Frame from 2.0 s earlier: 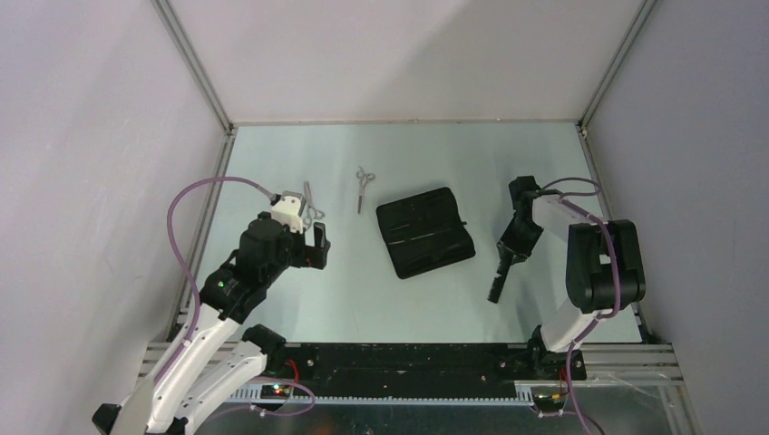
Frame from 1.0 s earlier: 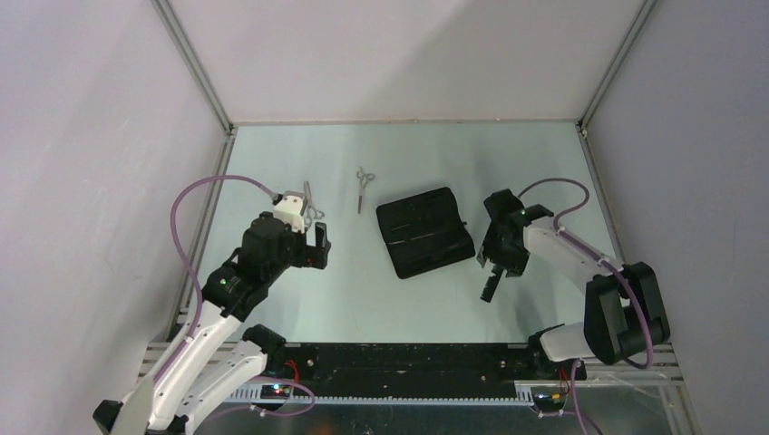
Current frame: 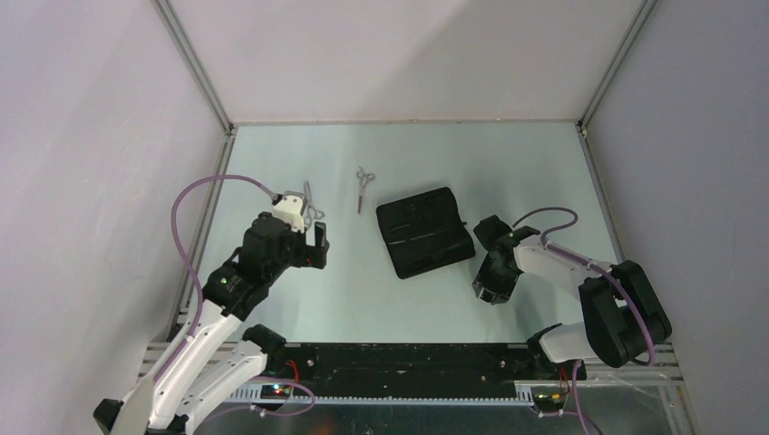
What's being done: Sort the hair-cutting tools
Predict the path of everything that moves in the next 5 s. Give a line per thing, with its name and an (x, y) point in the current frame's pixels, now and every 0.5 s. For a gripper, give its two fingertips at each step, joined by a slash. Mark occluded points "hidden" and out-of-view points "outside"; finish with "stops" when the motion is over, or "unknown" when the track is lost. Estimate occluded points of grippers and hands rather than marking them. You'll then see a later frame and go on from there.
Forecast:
robot's right gripper: (479, 295)/(492, 301) (481, 296)/(491, 302) (482, 298)/(490, 301) (487, 298)/(488, 298) (499, 260)/(517, 272) (498, 240)/(515, 249) (498, 236)/(510, 243) stops

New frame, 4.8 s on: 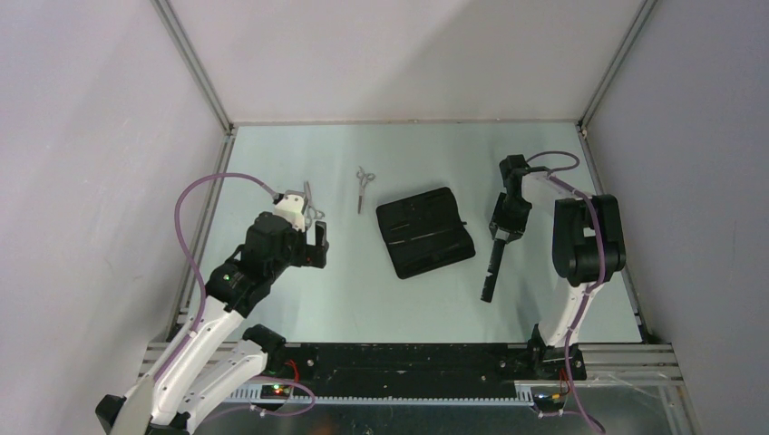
black comb: (494, 270) (491, 270) (488, 270) (488, 270) (488, 270) (484, 271) (478, 271) stops
robot's right gripper: (496, 238)/(507, 242) (498, 239)/(506, 242) (496, 241)/(499, 242) (490, 234)/(506, 239) (489, 236)/(504, 241) (491, 238)/(502, 242) (489, 241)/(495, 243) (478, 252)/(481, 253) (466, 258)/(487, 266) (467, 269)/(481, 274) (477, 273)/(482, 276)

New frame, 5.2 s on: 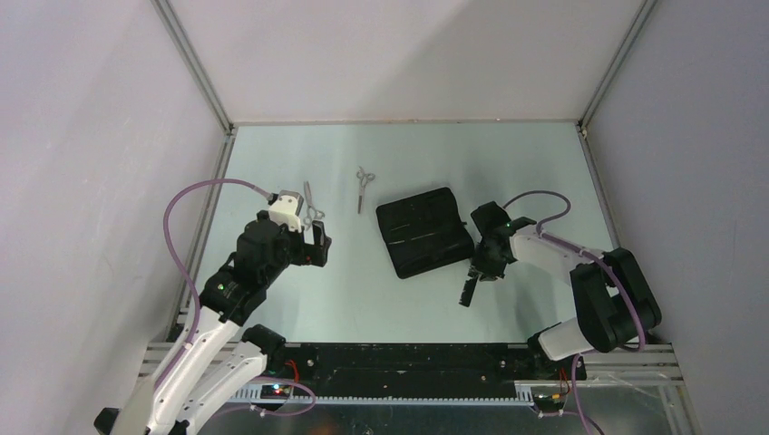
black comb: (475, 274) (476, 279) (477, 282) (477, 282) (477, 282) (477, 282) (477, 282) (477, 282) (477, 282) (475, 286) (436, 294)
robot's left gripper: (294, 231)/(328, 238) (294, 232)/(329, 238) (295, 232)/(329, 239) (296, 232)/(330, 239) (312, 235)/(343, 242) (311, 238)/(343, 241) (304, 240)/(337, 244) (299, 238)/(333, 242) stops
robot's right gripper: (477, 277)/(481, 278) (483, 287)/(487, 289) (469, 291)/(490, 298) (473, 297)/(481, 300) (479, 300)/(481, 300) (453, 270)/(462, 271) (437, 267)/(446, 268) (436, 251)/(448, 252) (477, 262)/(497, 269) (477, 269)/(488, 271) (433, 283)/(437, 281)

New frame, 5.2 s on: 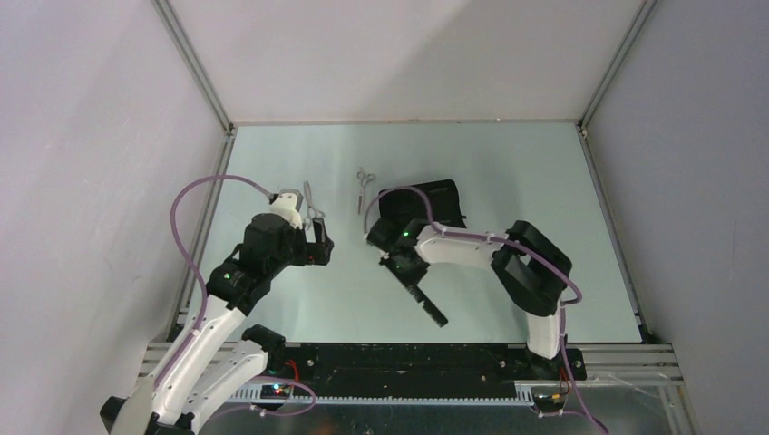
robot's left gripper: (297, 240)/(331, 242) (308, 256)/(338, 253) (356, 272)/(372, 273) (376, 282)/(379, 283) (372, 293)/(373, 293) stops
robot's right gripper: (412, 287)/(415, 284) (406, 282)/(416, 272) (435, 281)/(457, 275) (439, 281)/(461, 280) (435, 292)/(457, 294) (439, 303)/(463, 306) (437, 293)/(461, 296) (437, 299)/(451, 280) (444, 316)/(448, 297) stops

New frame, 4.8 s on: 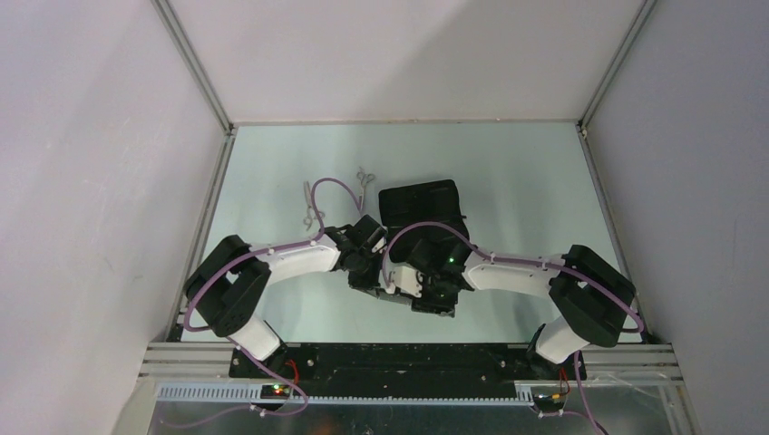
black comb: (413, 300) (413, 301) (414, 305) (417, 308) (420, 305) (419, 295) (416, 289) (410, 279) (365, 251) (354, 256) (354, 260)
robot's left gripper: (378, 294)/(378, 294) (377, 294)/(377, 294) (377, 294)/(377, 294) (349, 269)/(360, 267) (352, 278)/(369, 270) (368, 277)/(382, 269) (385, 278)/(390, 274) (391, 266)/(391, 266) (353, 237)/(353, 237) (338, 251)/(338, 251) (339, 256)/(339, 256)
robot's right gripper: (441, 315)/(442, 297) (443, 316)/(443, 302) (444, 314)/(444, 305) (446, 313)/(447, 304) (449, 309)/(450, 301) (445, 302)/(446, 295) (442, 299)/(443, 291) (441, 293)/(443, 284) (424, 238)/(442, 228) (427, 242)/(443, 239) (429, 254)/(440, 252)

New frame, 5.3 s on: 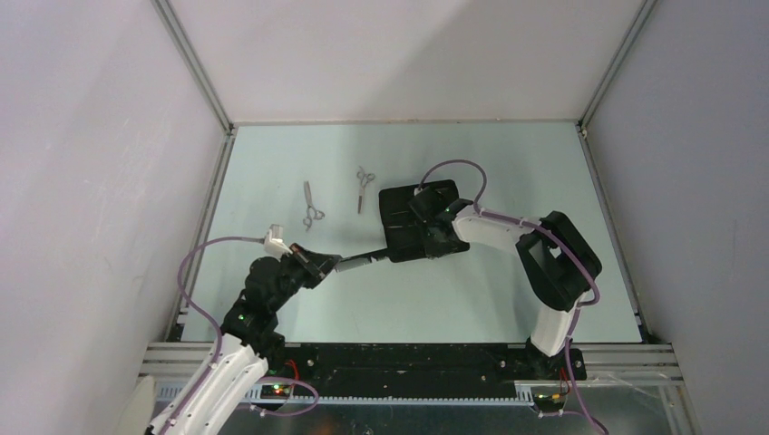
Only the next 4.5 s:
black comb: (354, 261) (345, 257) (336, 252) (327, 254) (325, 255) (327, 255) (338, 255) (358, 261) (373, 266) (378, 265)
open black tool case: (424, 221) (424, 221) (424, 221) (424, 221) (424, 221) (425, 227) (427, 245) (428, 255) stops
robot's left gripper: (339, 257)/(339, 257) (339, 251)/(339, 251) (323, 250)/(323, 250) (308, 253)/(308, 253) (308, 252)/(308, 252) (310, 253)/(310, 253) (319, 247)/(319, 247) (341, 251)/(341, 251) (363, 260)/(363, 260) (363, 257)/(363, 257)
robot's right gripper: (433, 257)/(437, 256) (429, 268)/(429, 268) (433, 278)/(438, 275) (434, 261)/(438, 252) (434, 254)/(437, 244) (434, 255)/(434, 255) (432, 288)/(432, 288) (435, 281)/(437, 274) (467, 242)/(478, 241) (480, 243)/(492, 246)

